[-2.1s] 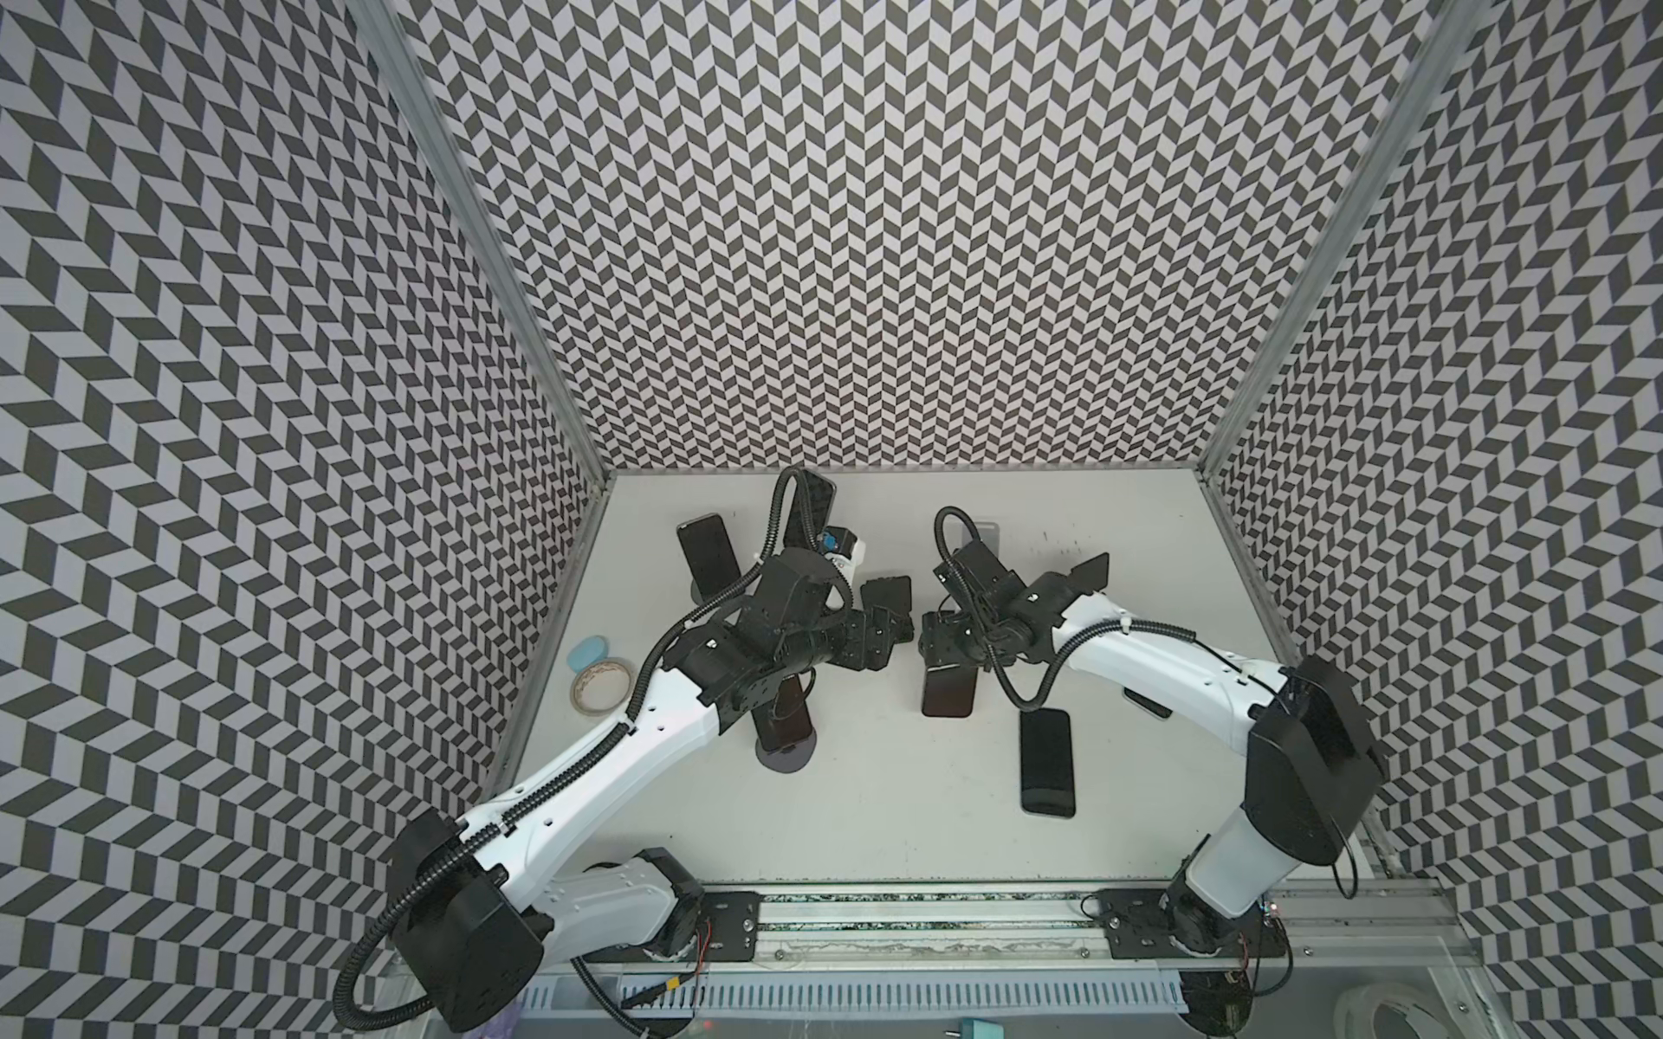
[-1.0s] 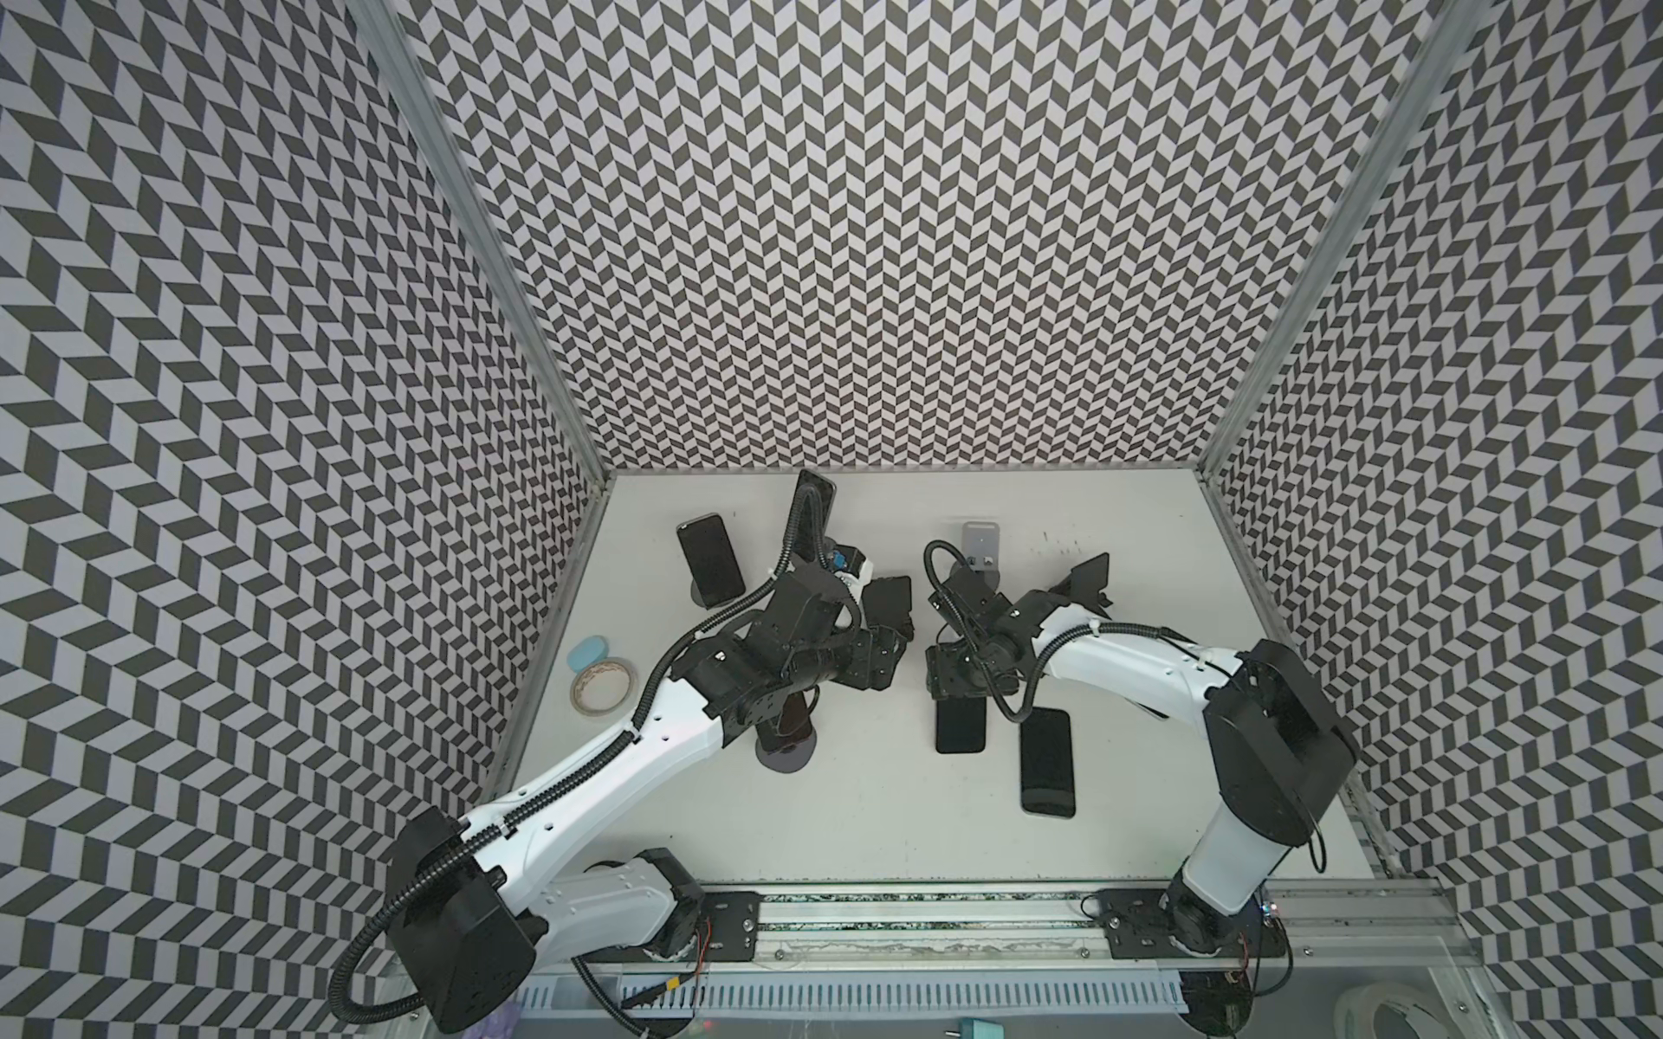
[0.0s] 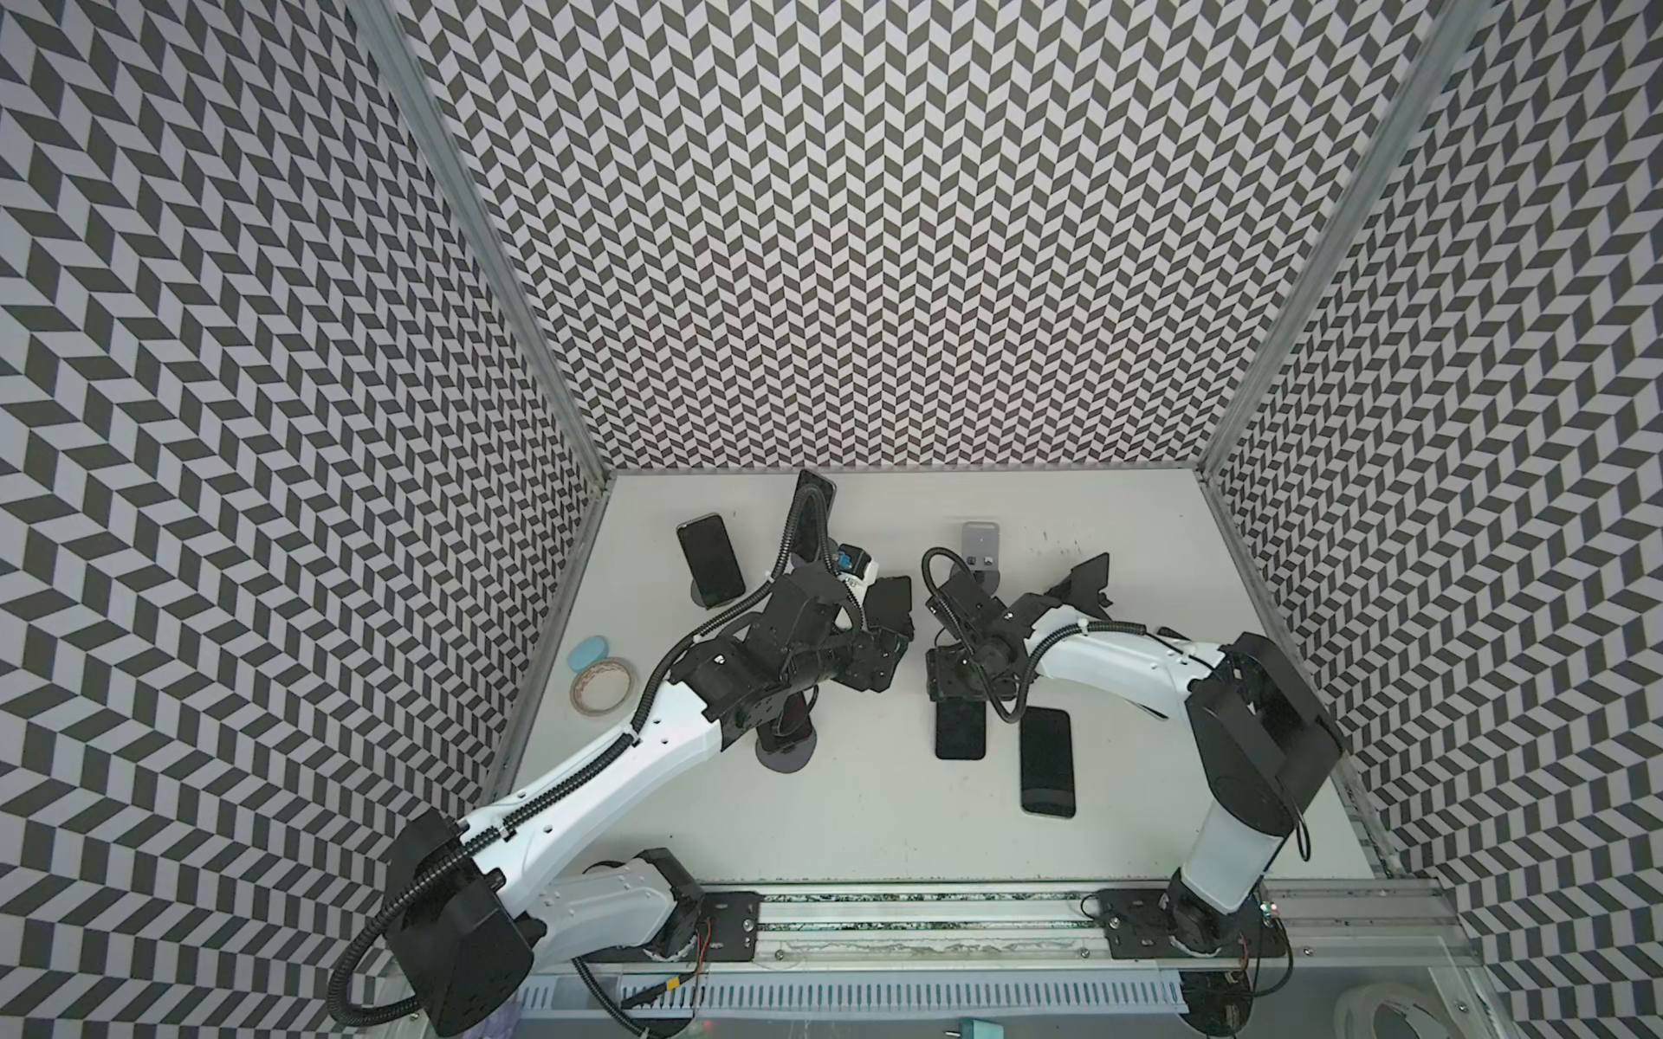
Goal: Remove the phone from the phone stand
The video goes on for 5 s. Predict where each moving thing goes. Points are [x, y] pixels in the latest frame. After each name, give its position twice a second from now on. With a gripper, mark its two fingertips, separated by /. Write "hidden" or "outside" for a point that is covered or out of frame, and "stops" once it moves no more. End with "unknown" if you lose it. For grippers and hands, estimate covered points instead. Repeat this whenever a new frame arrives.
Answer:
right gripper: [930, 696]/[987, 696] [941, 704]/[998, 704] [948, 696]/[1006, 696] [947, 692]/[1006, 692] [946, 688]/[1006, 688] [946, 685]/[1006, 685] [946, 682]/[1006, 682] [946, 680]/[1006, 680] stops

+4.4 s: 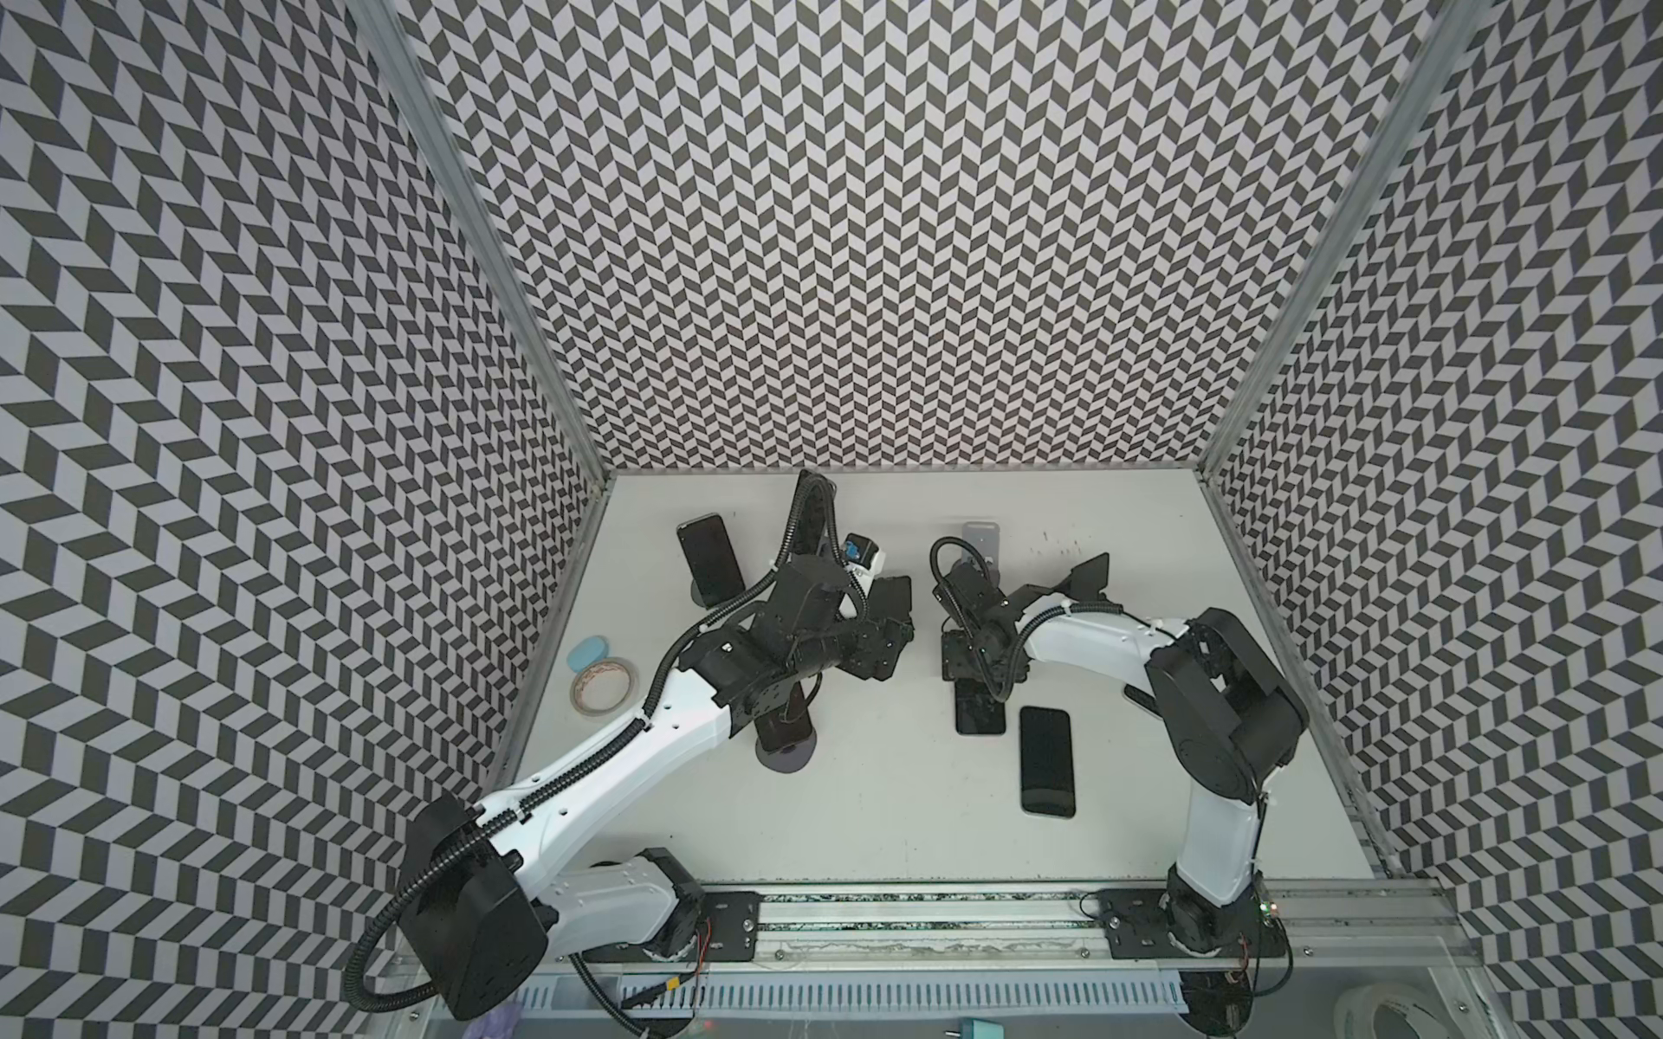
left gripper: [899, 668]/[912, 626] [896, 659]/[905, 616] [892, 650]/[898, 607] [889, 642]/[891, 597] [847, 618]/[847, 571] [834, 657]/[813, 626] [821, 696]/[780, 681] [819, 707]/[772, 699] [819, 701]/[772, 696] stops
right gripper: [943, 675]/[1011, 675] [942, 669]/[1009, 669] [941, 663]/[1007, 663] [941, 657]/[1006, 657] [954, 626]/[956, 590] [950, 655]/[945, 621] [946, 683]/[933, 652] [959, 699]/[948, 668] [948, 691]/[933, 662] [933, 677]/[915, 649] [929, 682]/[910, 654]

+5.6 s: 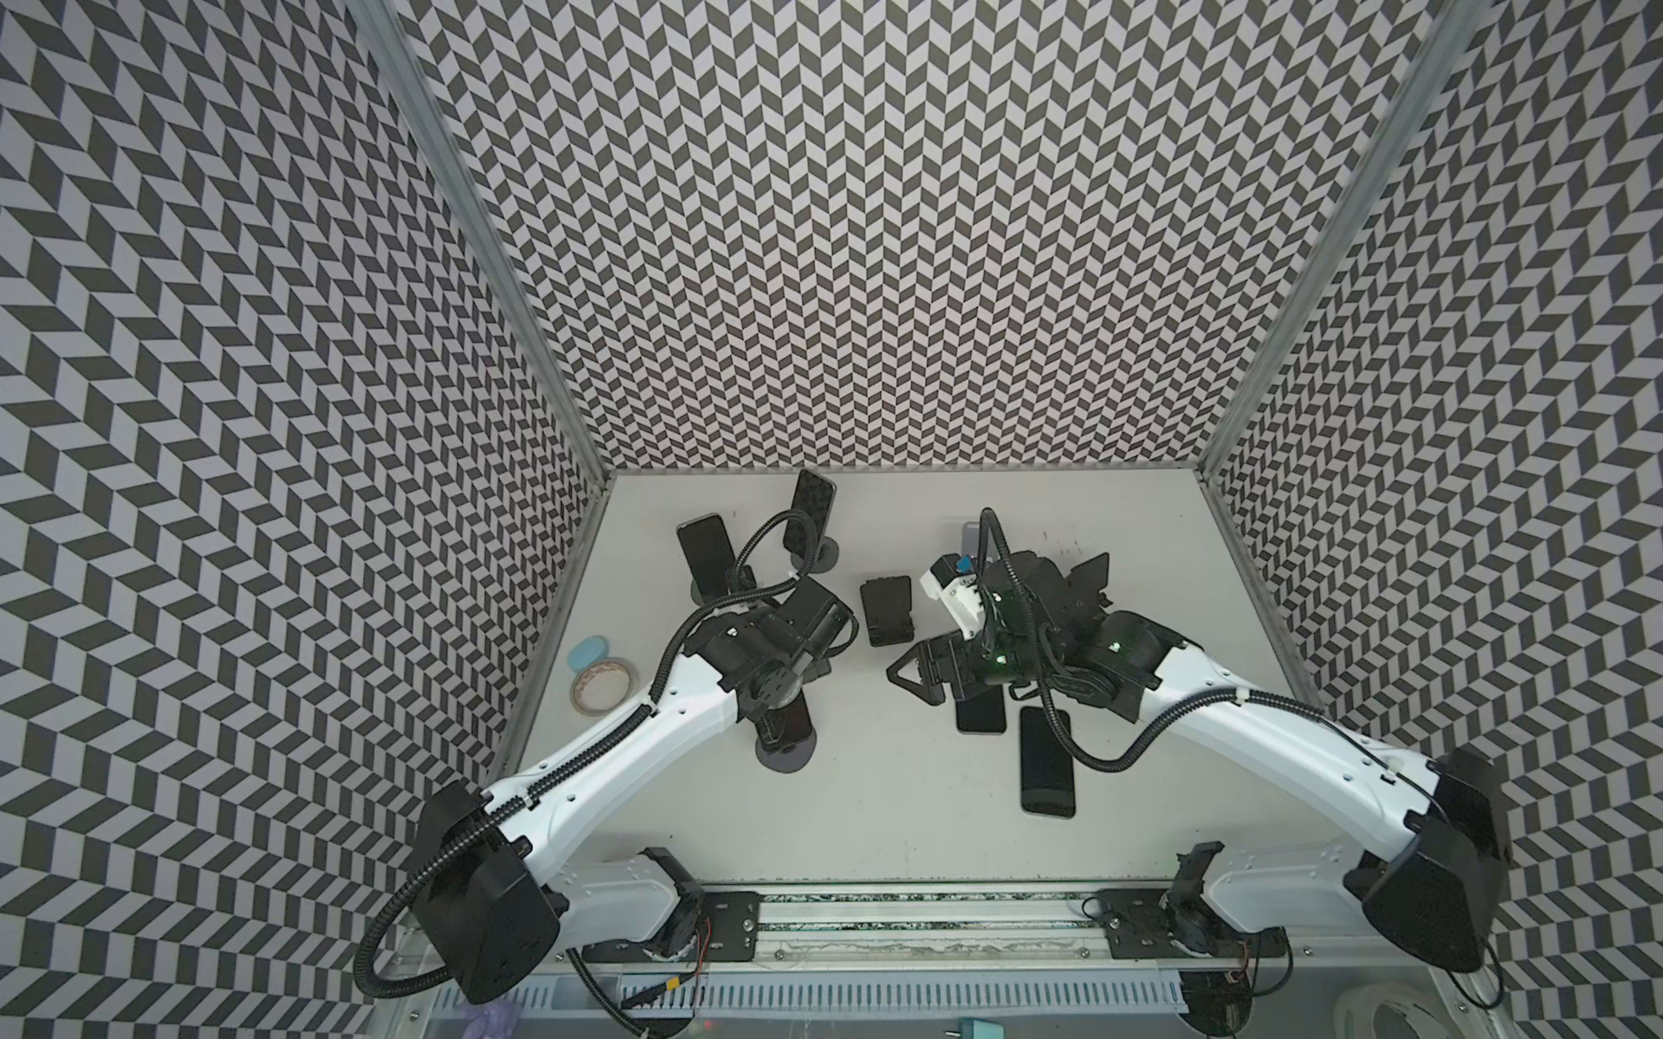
black smartphone: [777, 704] [777, 704] [777, 704] [777, 704] [777, 704] [777, 704] [774, 699] [777, 670] [774, 652] [774, 639] [775, 627]
left gripper: [806, 683]/[751, 691] [806, 688]/[748, 699] [806, 690]/[748, 700] [806, 692]/[748, 702] [805, 694]/[748, 704] [803, 696]/[748, 707] [800, 691]/[746, 701] [806, 662]/[748, 673] [803, 644]/[746, 655] [803, 631]/[746, 642] [804, 620]/[747, 630]

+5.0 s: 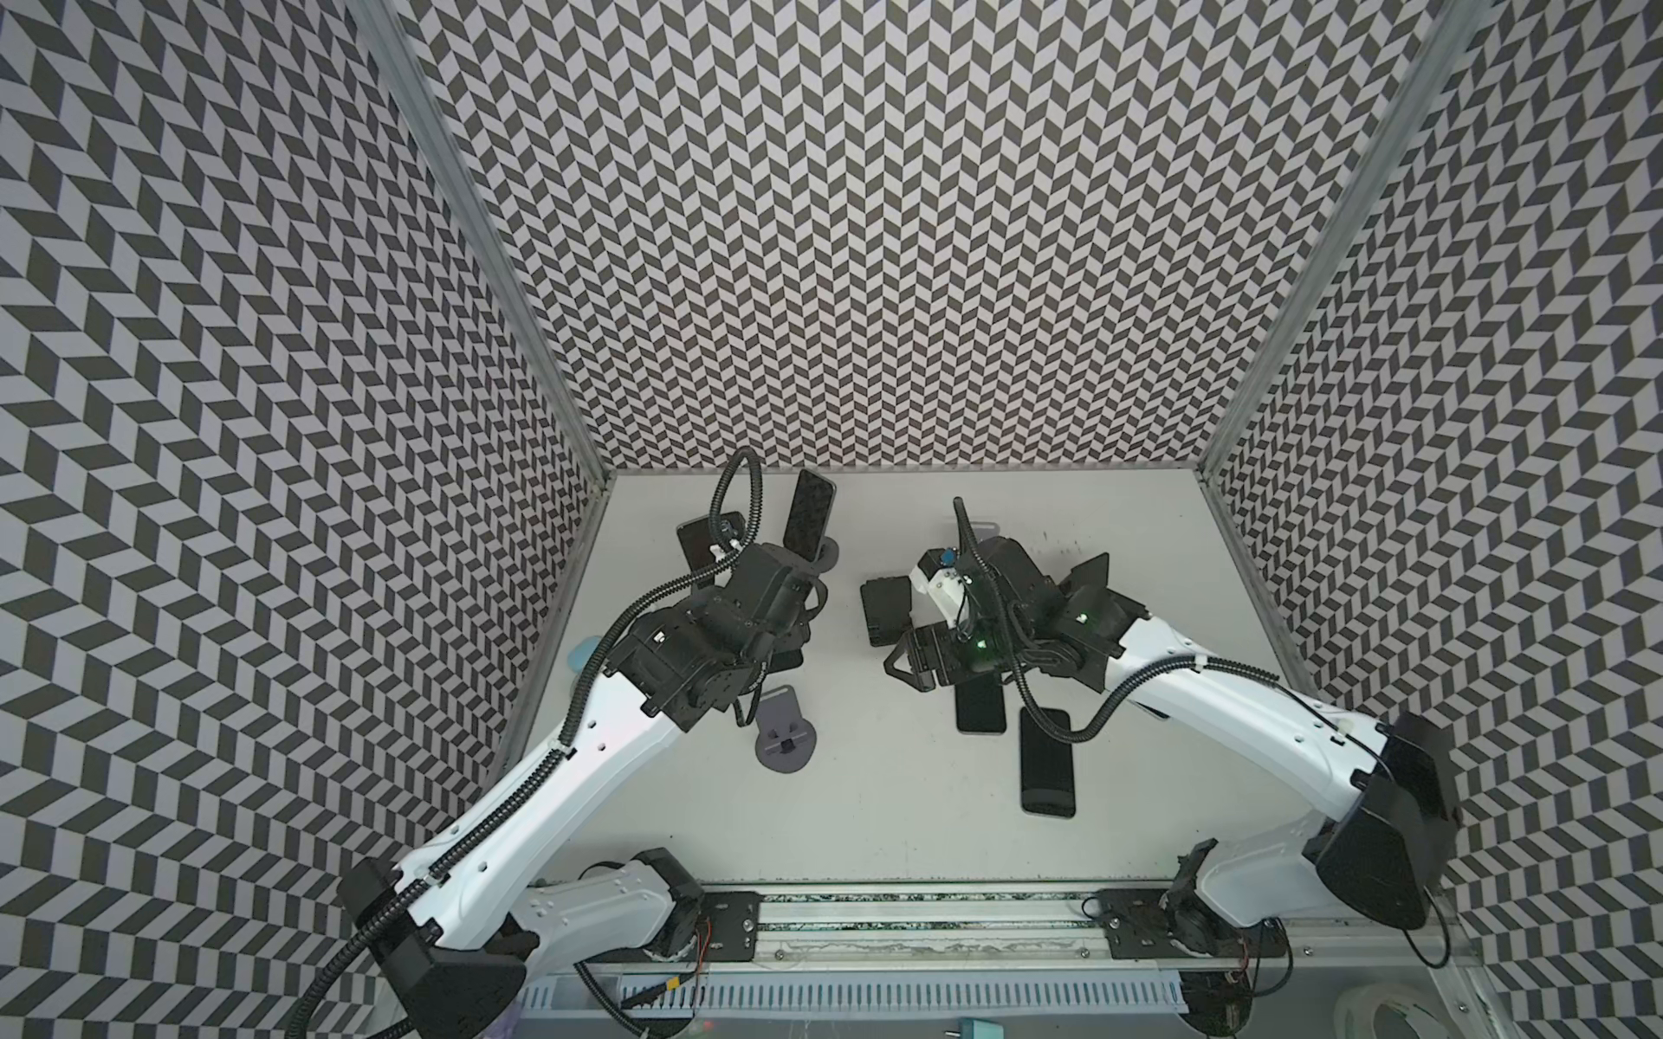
black smartphone: [774, 629] [787, 608] [813, 597] [844, 605] [855, 620] [865, 643] [876, 664] [884, 675] [876, 693] [870, 721] [880, 725]
left gripper: [803, 621]/[746, 631] [816, 603]/[759, 610] [842, 595]/[785, 597] [873, 603]/[816, 603] [883, 617]/[826, 617] [893, 640]/[836, 638] [905, 661]/[847, 659] [912, 672]/[855, 670] [904, 691]/[847, 688] [898, 719]/[841, 715] [909, 721]/[851, 716]
right gripper: [915, 688]/[883, 665] [915, 673]/[889, 649] [933, 657]/[907, 631] [938, 647]/[915, 621] [943, 651]/[921, 625] [949, 660]/[929, 632] [956, 669]/[938, 640] [966, 657]/[947, 625] [963, 652]/[948, 622] [961, 681]/[948, 653] [959, 678]/[946, 651]

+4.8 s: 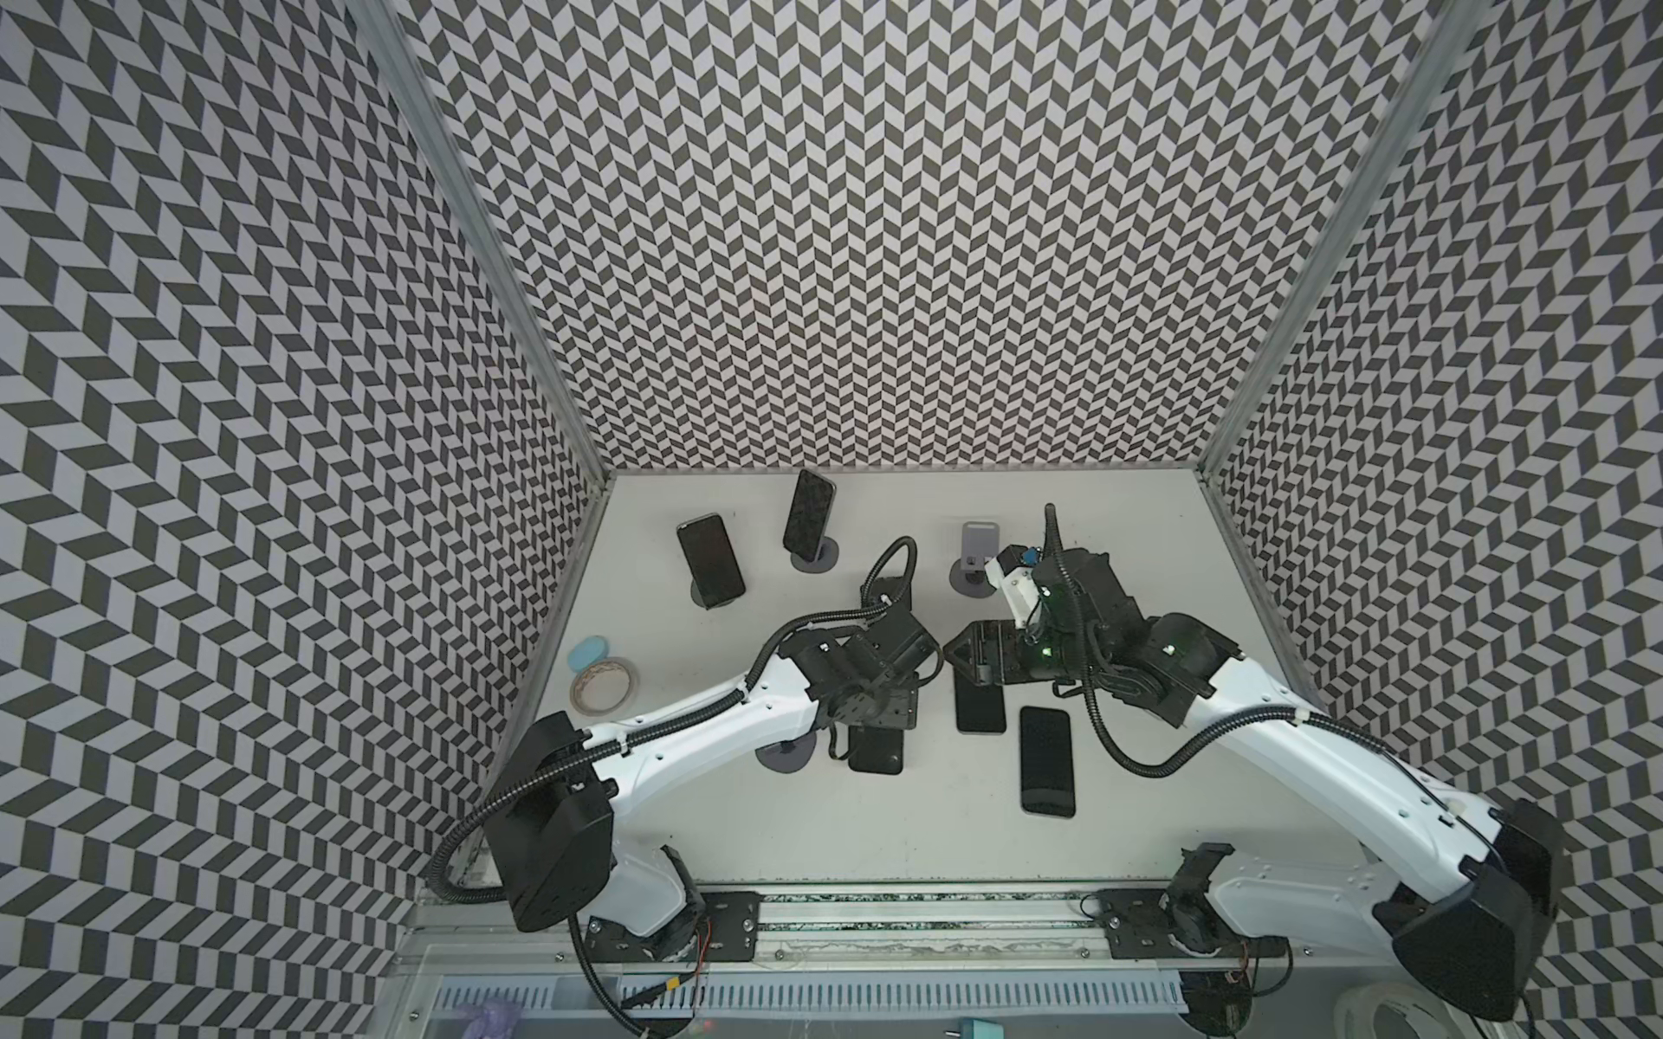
right gripper: [959, 675]/[946, 649] [959, 683]/[946, 655] [972, 681]/[956, 649] [982, 683]/[967, 649] [985, 691]/[972, 655] [990, 694]/[980, 657] stops

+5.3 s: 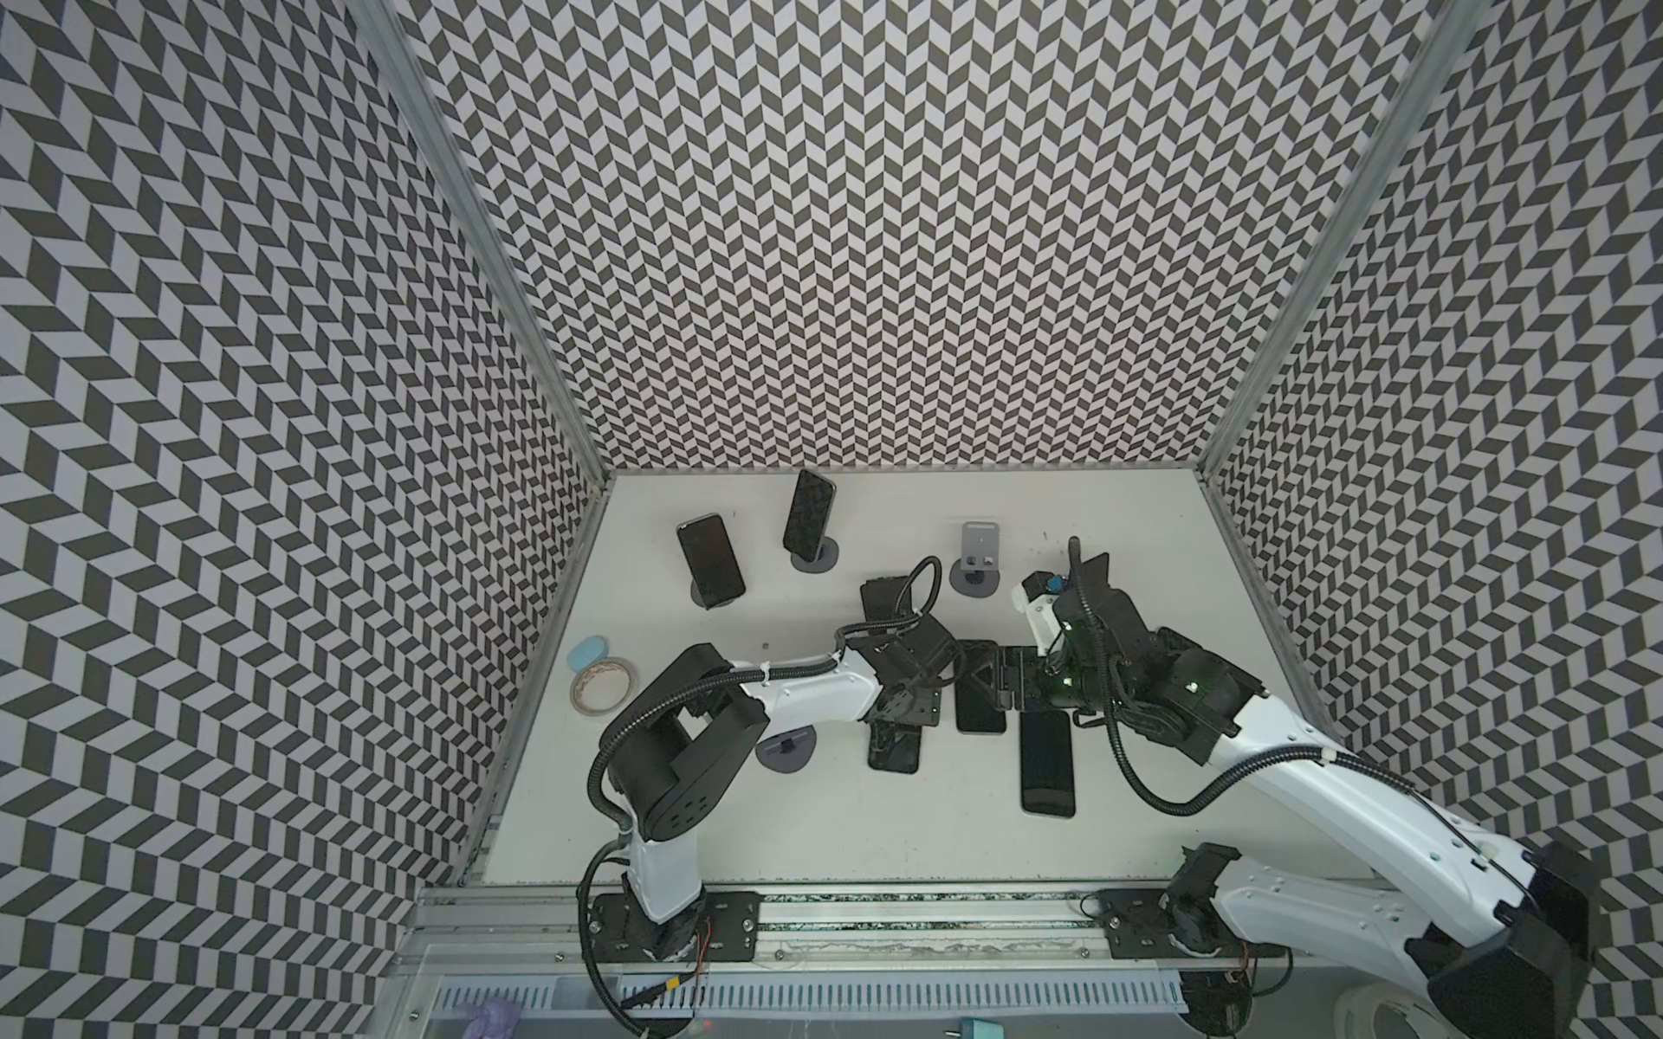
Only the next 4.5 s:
left gripper: [930, 722]/[865, 714] [932, 722]/[865, 714] [935, 722]/[865, 714] [935, 722]/[865, 714] [935, 722]/[865, 715] [935, 725]/[862, 718] [934, 712]/[863, 705] [925, 683]/[857, 677] [890, 665]/[828, 659] [845, 655]/[788, 650]
right gripper: [995, 701]/[987, 665] [996, 701]/[989, 664] [998, 701]/[993, 662] [998, 701]/[993, 662] [1001, 702]/[996, 662] [1002, 704]/[1000, 662] [993, 691]/[987, 651] [972, 655]/[961, 619] [933, 638]/[918, 605] [887, 641]/[866, 610]

